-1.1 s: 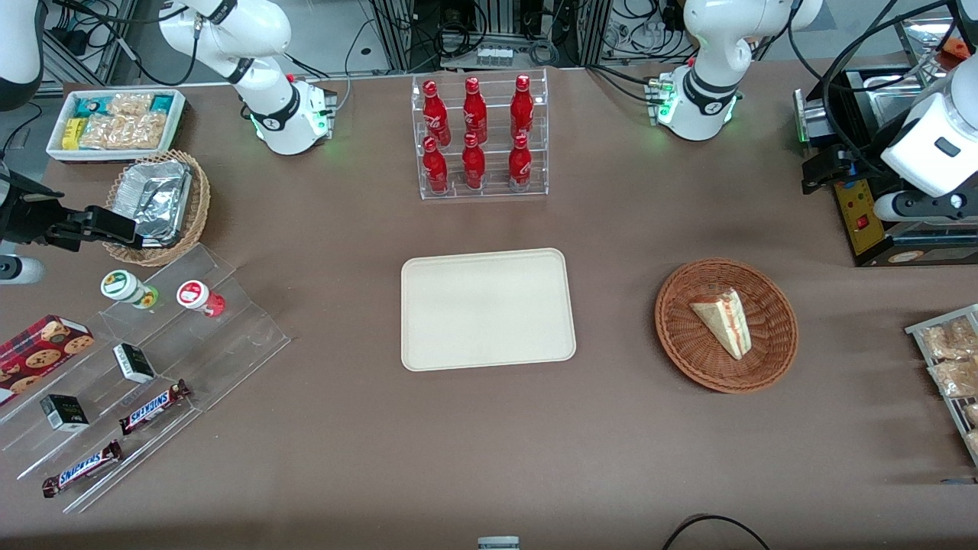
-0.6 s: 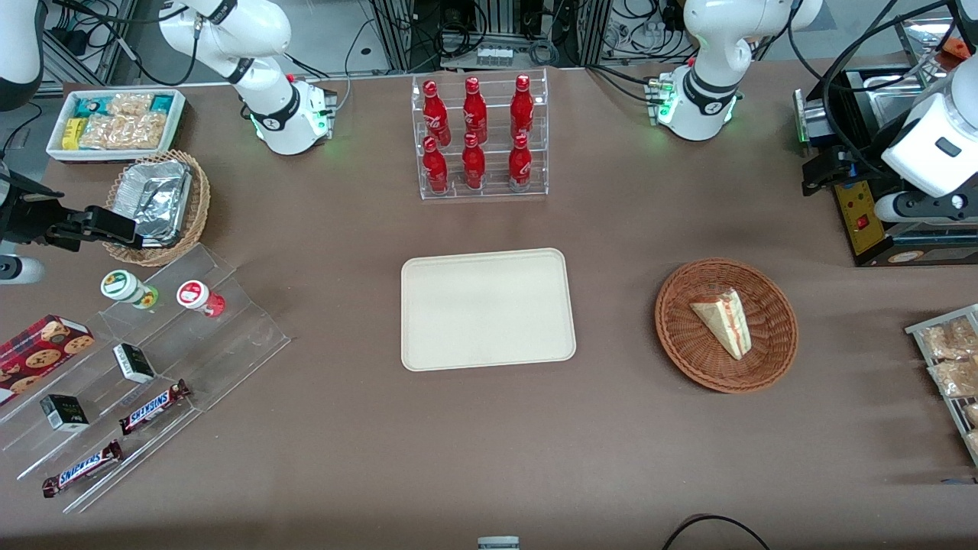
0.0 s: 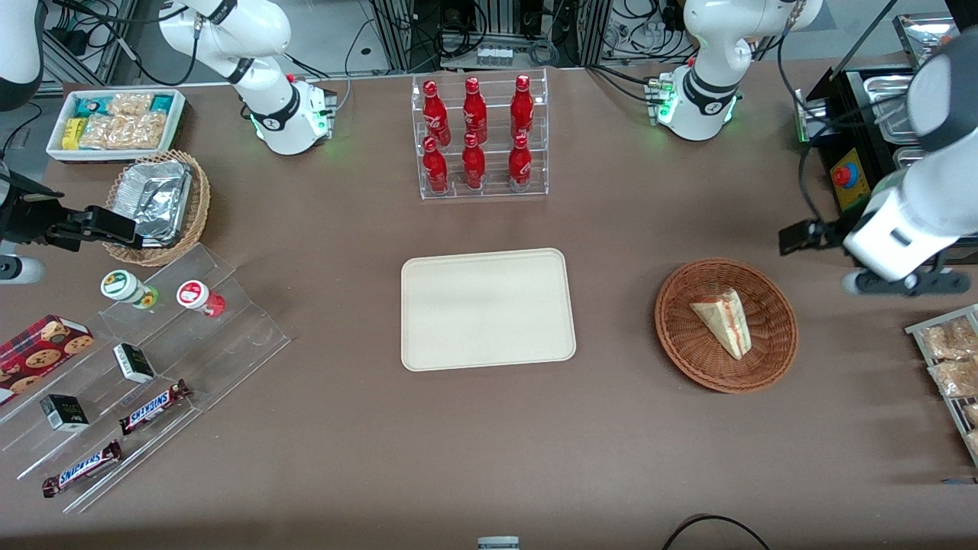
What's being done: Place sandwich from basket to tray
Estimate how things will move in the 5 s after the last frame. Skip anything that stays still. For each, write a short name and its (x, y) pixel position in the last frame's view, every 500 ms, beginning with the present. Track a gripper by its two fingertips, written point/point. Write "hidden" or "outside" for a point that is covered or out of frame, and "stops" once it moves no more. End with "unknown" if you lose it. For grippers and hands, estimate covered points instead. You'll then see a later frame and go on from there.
wrapped triangular sandwich: (724, 321) (724, 321) (724, 321) (724, 321) (724, 321) (724, 316) (724, 310) (724, 303) (671, 301) (593, 297) (532, 292)
gripper: (784, 249)/(843, 248) (752, 286)/(803, 285) (724, 301)/(769, 293) (716, 313)/(753, 294) (708, 319)/(743, 301) (707, 321)/(736, 304) (720, 310)/(732, 304) (724, 292)/(731, 289) (672, 285)/(680, 284) (585, 277)/(593, 277) (523, 272)/(530, 272)

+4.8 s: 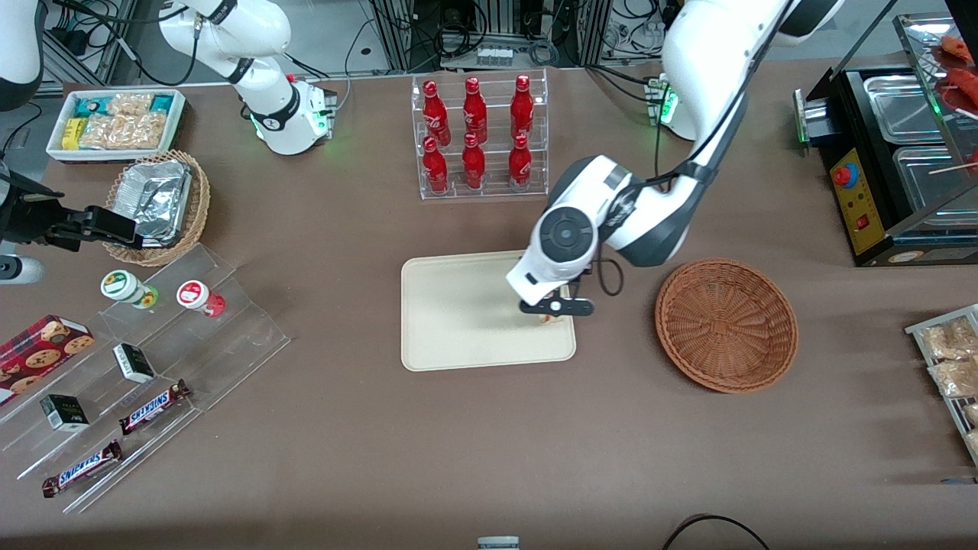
wrapped triangular sandwich: (547, 292) (515, 293) (498, 295) stops
gripper: (549, 272)/(556, 273) (501, 276)/(508, 276) (496, 280)/(503, 280) (496, 284)/(503, 284) (493, 288)/(500, 287) (486, 288)/(508, 287) (474, 288)/(515, 285) (483, 261)/(529, 259) (566, 263)/(618, 269) (677, 264)/(734, 271) (713, 253)/(770, 254)

